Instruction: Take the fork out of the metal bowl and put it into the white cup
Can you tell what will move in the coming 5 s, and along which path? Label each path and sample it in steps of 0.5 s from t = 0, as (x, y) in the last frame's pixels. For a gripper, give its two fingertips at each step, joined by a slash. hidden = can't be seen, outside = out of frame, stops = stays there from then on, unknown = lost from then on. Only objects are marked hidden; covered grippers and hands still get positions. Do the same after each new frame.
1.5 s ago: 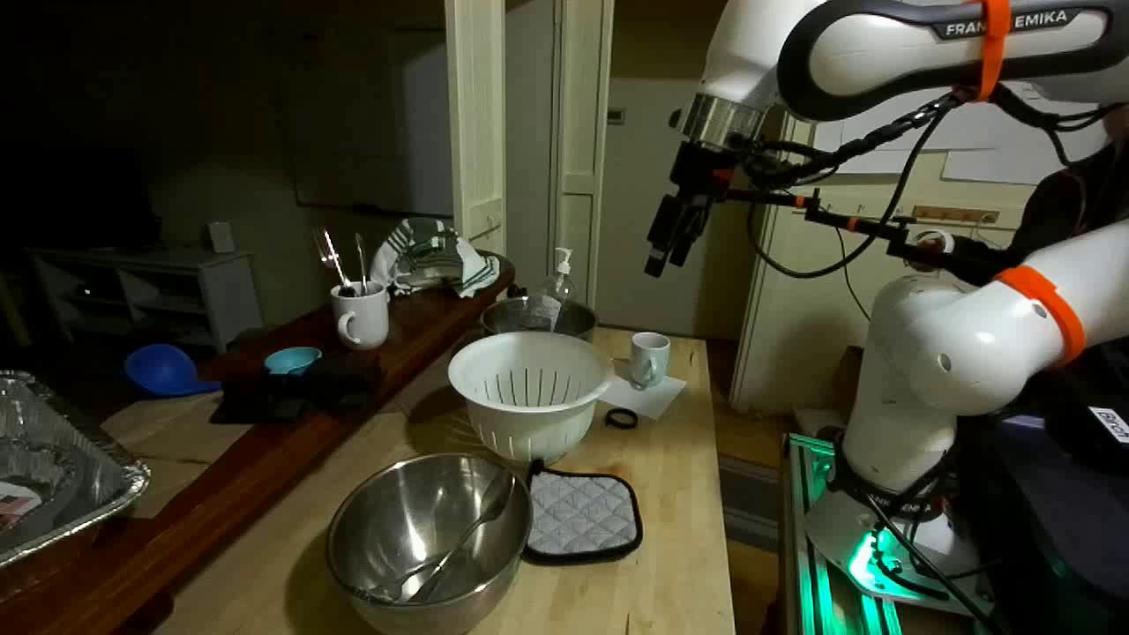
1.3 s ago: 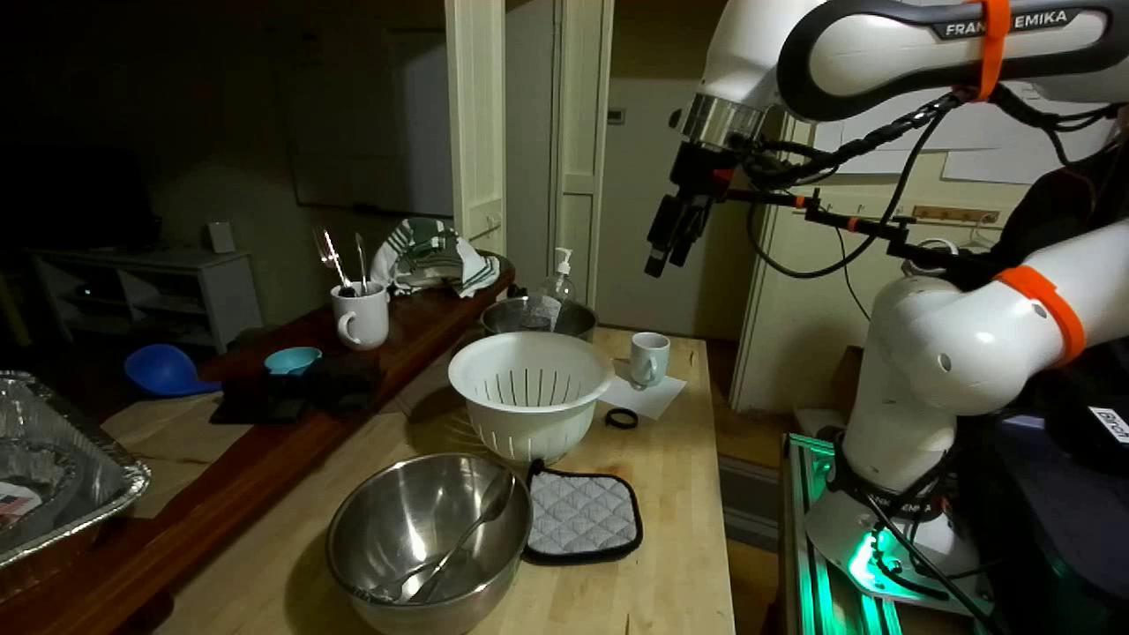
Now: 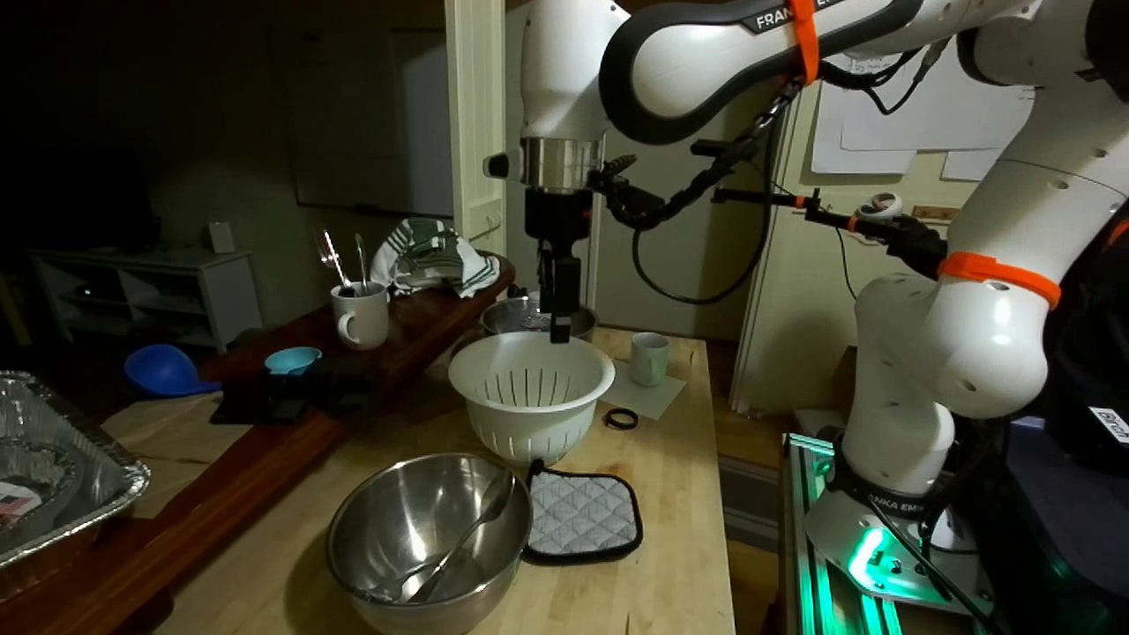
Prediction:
metal fork: (402, 577) (402, 577) (402, 577) (402, 577) (402, 577) (402, 577) (400, 575) (395, 551) (386, 465) (363, 350) (355, 241)
gripper: (548, 313)/(560, 341) (512, 365)/(537, 395) (454, 446)/(493, 479) (431, 450)/(474, 483) (368, 502)/(422, 538) (366, 559)/(412, 588) (389, 579)/(400, 586) (389, 564)/(393, 567) (379, 461)/(382, 465) (373, 395)/(376, 400) (330, 218)/(331, 222)

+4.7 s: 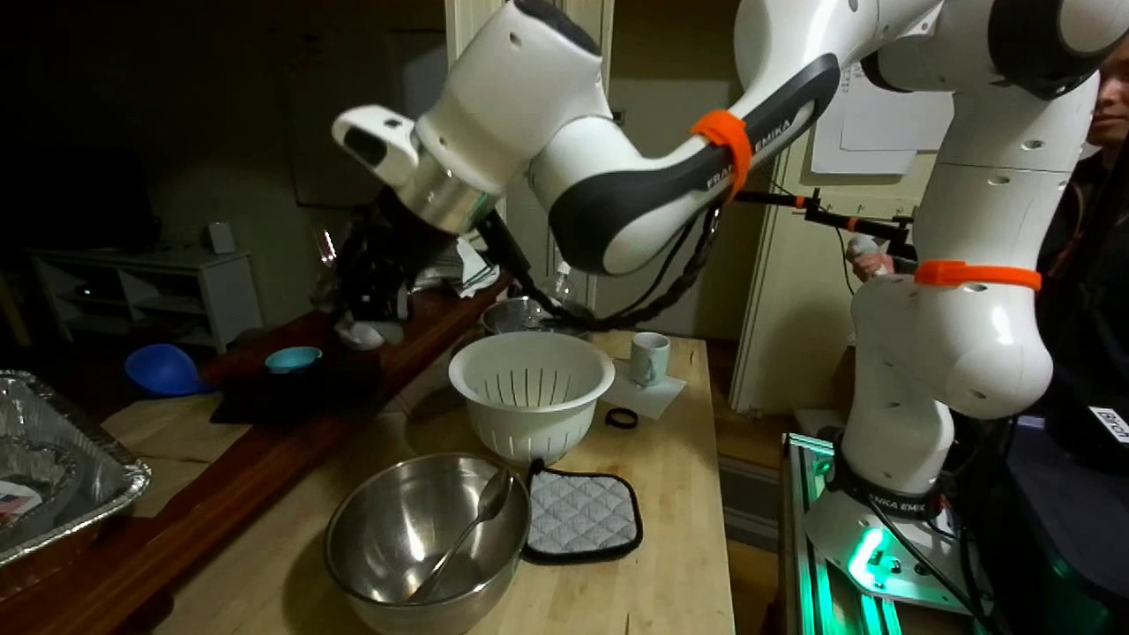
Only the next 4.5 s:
metal fork: (353, 296) (365, 195) (353, 138) (348, 147) (348, 177) (347, 209) (344, 243) (341, 265) (342, 276) (344, 287)
gripper: (337, 321)/(339, 326) (349, 176)/(349, 179) (333, 146)/(332, 149) (291, 127)/(289, 128) (314, 144)/(311, 145) (324, 162)/(321, 163) (317, 203)/(315, 204) (319, 216)/(316, 217) (327, 231)/(324, 232) (341, 250)/(327, 256)

